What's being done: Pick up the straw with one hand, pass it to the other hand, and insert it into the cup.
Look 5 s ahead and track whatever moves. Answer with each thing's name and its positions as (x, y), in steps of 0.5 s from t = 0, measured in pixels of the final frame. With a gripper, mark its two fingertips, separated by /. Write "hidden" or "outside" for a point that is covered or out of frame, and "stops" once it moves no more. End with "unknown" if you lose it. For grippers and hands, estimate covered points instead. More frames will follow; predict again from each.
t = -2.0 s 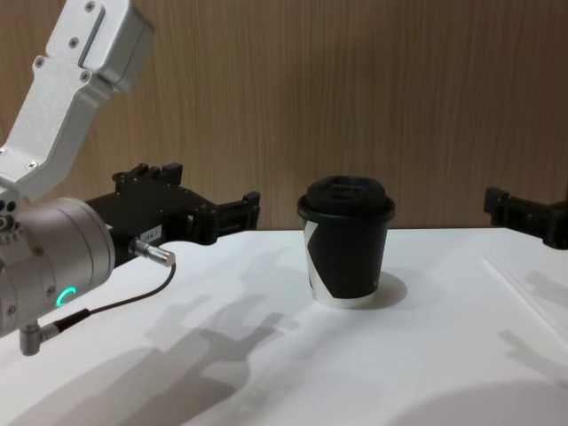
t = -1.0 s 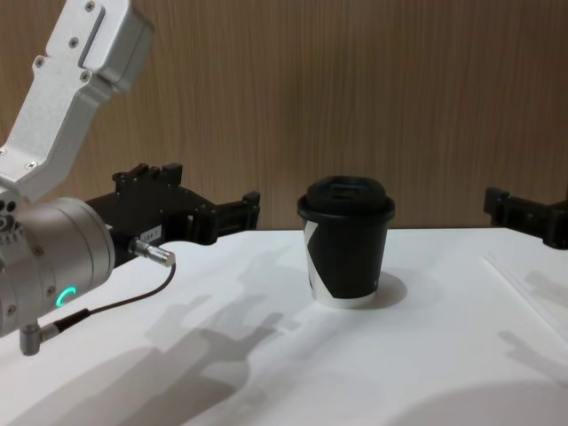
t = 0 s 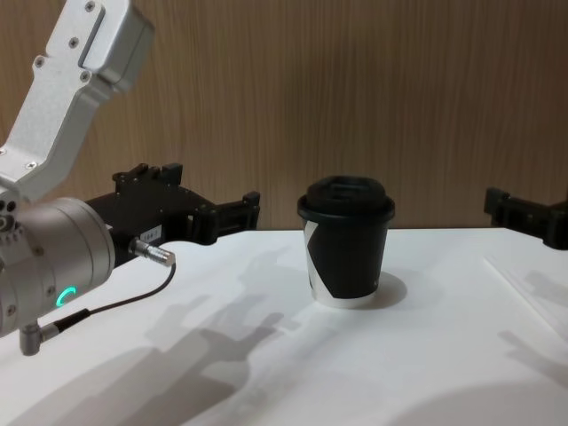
right gripper: (492, 202)/(566, 185) (496, 225)/(566, 205) (505, 256)/(566, 233) (516, 286)/(566, 262) (525, 305)/(566, 280) (531, 317)/(566, 291) (534, 328)/(566, 302) (539, 334)/(566, 310) (554, 332)/(566, 316) (566, 329)/(566, 324) outside

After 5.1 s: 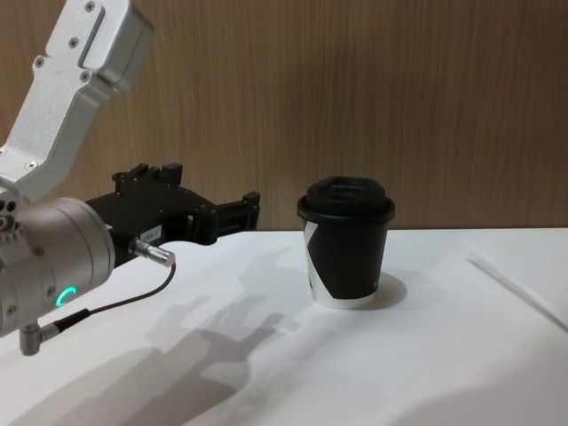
white straw: (525, 291) (525, 222) (525, 131) (518, 46) (522, 2) (545, 1) (553, 1) stops
left gripper: (177, 173)/(254, 209) (177, 173)/(254, 209) (177, 173)/(254, 209) (177, 173)/(254, 209) (177, 173)/(254, 209) (180, 167)/(257, 201) (191, 145)/(268, 172) (212, 81)/(291, 92) (233, 3)/(319, 4) outside outside
right gripper: outside outside outside outside (566, 47)/(566, 34) (565, 29)/(566, 17) (564, 19)/(566, 8) stops

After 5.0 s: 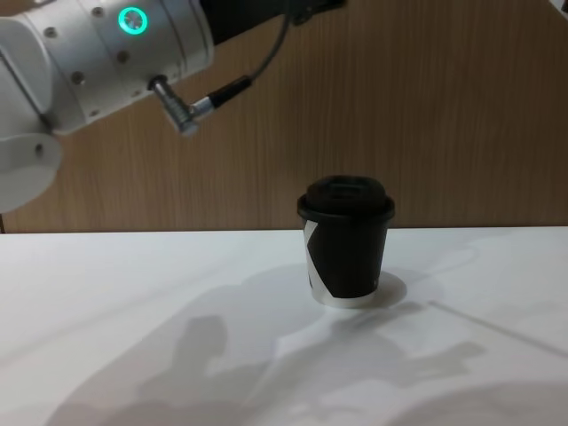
white straw: (555, 1) (555, 1) (555, 1) (555, 1) (555, 1) (555, 1) (553, 1) (549, 1) hidden (476, 12) (425, 40)
right gripper: (564, 18)/(566, 6) (564, 18)/(566, 6) (564, 18)/(566, 6) (564, 18)/(566, 6) (564, 18)/(566, 6) (564, 18)/(566, 6) (561, 15)/(566, 5) (556, 9)/(566, 1) (541, 12)/(566, 0) (531, 18)/(566, 0) (530, 20)/(566, 0)

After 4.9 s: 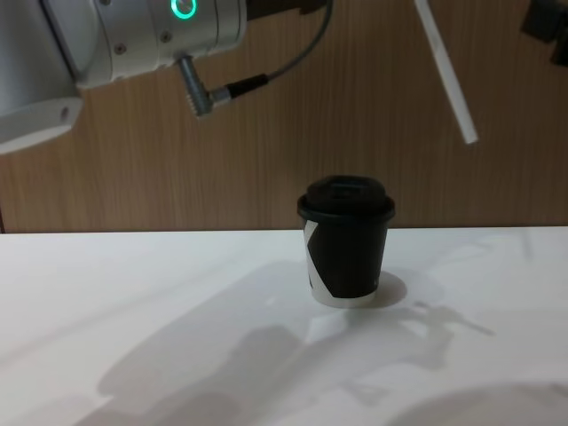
white straw: (434, 37) (390, 49) (369, 55) (352, 59) (344, 76) (340, 88) (342, 94) (344, 99) (348, 111) (351, 146) (352, 161)
left gripper: outside outside outside outside (343, 11)/(356, 8) (340, 23)/(354, 20) (341, 31)/(355, 29) (343, 38)/(356, 37) (344, 44)/(363, 43) (335, 46)/(383, 44) (329, 54)/(396, 52)

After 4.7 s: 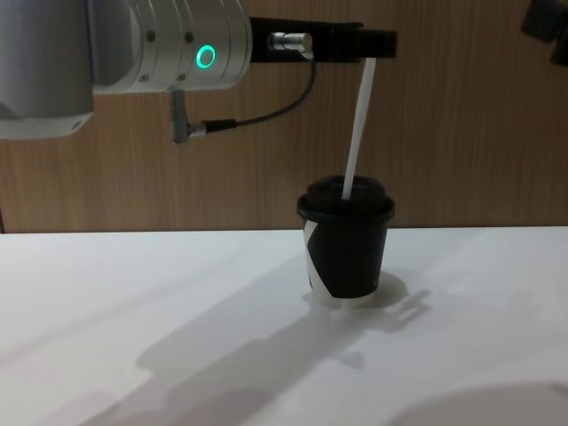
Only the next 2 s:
left gripper: (332, 47)/(390, 44) (327, 59)/(400, 57) (322, 71)/(409, 69) (318, 83)/(418, 81) (313, 88)/(414, 86)
right gripper: (530, 20)/(566, 0) (515, 14)/(566, 0) (500, 9)/(565, 0) (485, 4)/(564, 0) (476, 1)/(555, 0)

